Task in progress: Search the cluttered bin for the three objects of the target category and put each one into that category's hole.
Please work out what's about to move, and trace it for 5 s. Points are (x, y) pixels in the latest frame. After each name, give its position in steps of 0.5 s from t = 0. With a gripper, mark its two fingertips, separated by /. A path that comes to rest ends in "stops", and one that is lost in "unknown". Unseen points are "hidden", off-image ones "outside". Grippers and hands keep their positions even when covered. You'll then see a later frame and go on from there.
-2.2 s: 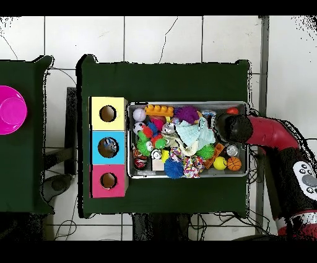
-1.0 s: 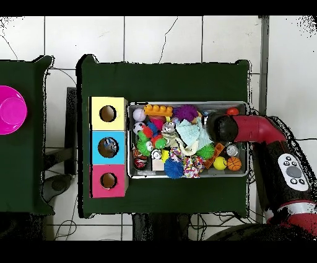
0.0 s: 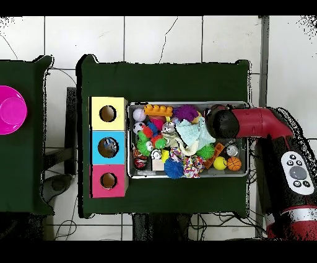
gripper: (218, 110)/(218, 110) (223, 98)/(223, 98) (216, 101)/(226, 100) (210, 112)/(220, 112) (215, 103)/(225, 102) (215, 102)/(225, 101) (210, 115)/(219, 116) (209, 113)/(218, 112) (211, 115)/(211, 115) (210, 120)/(210, 120) (208, 124)/(217, 124)

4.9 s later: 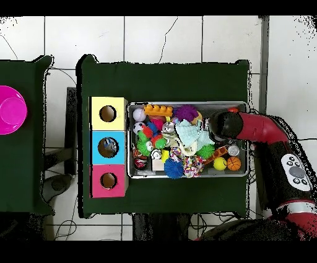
gripper: (207, 124)/(216, 124) (210, 123)/(220, 123) (211, 126)/(220, 126) (216, 126)/(226, 125) (225, 126)/(225, 126) (226, 124)/(226, 124) (224, 120)/(233, 118) (232, 116)/(242, 115) (227, 114)/(236, 113) (213, 116)/(223, 117) (216, 115)/(225, 116)

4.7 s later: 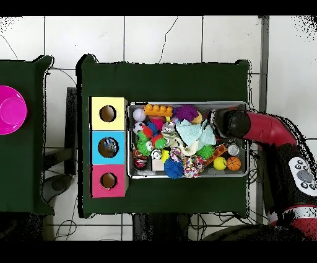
gripper: (212, 116)/(221, 117) (220, 114)/(229, 115) (220, 114)/(229, 115) (219, 116)/(228, 118) (208, 130)/(216, 132) (208, 129)/(216, 130) (217, 113)/(226, 112) (226, 114)/(226, 114) (226, 111)/(226, 111) (225, 109)/(226, 108) (227, 120)/(236, 121)

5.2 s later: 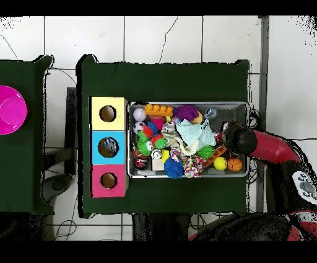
gripper: (227, 124)/(236, 126) (227, 126)/(236, 127) (226, 115)/(236, 117) (209, 94)/(220, 93) (194, 79)/(205, 78) (199, 92)/(209, 91) (206, 98)/(216, 97) (207, 94)/(217, 93) (206, 95)/(216, 94) (208, 96)/(218, 95) (204, 100)/(214, 100)

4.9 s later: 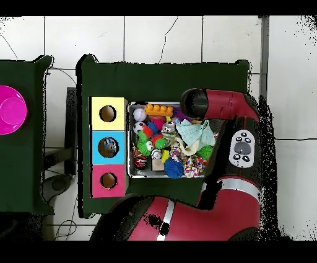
gripper: (205, 99)/(215, 98) (204, 102)/(214, 102) (205, 110)/(214, 110) (203, 113)/(212, 113) (208, 109)/(217, 109) (214, 107)/(214, 107) (218, 109)/(218, 109) (213, 114)/(222, 114) (219, 114)/(228, 116) (224, 119)/(233, 122) (216, 122)/(224, 126)

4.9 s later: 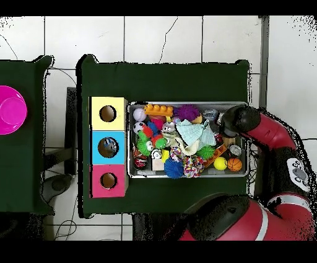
small clear plastic bottle with blue label: (211, 115) (209, 115) (222, 111) (220, 111) (217, 111) (215, 111) (213, 112) (208, 113) stops
red-orange ball: hidden hidden hidden (233, 131) (233, 131) (233, 131) (233, 128) (233, 117) (238, 118) hidden (231, 133)
gripper: (218, 122)/(226, 125) (210, 123)/(218, 126) (223, 113)/(232, 113) (221, 115)/(221, 115) (223, 114)/(223, 114) (222, 110)/(222, 110) (223, 109)/(223, 109) (224, 109)/(224, 109) (223, 110)/(231, 110) (218, 124)/(226, 125) (214, 120)/(223, 122)

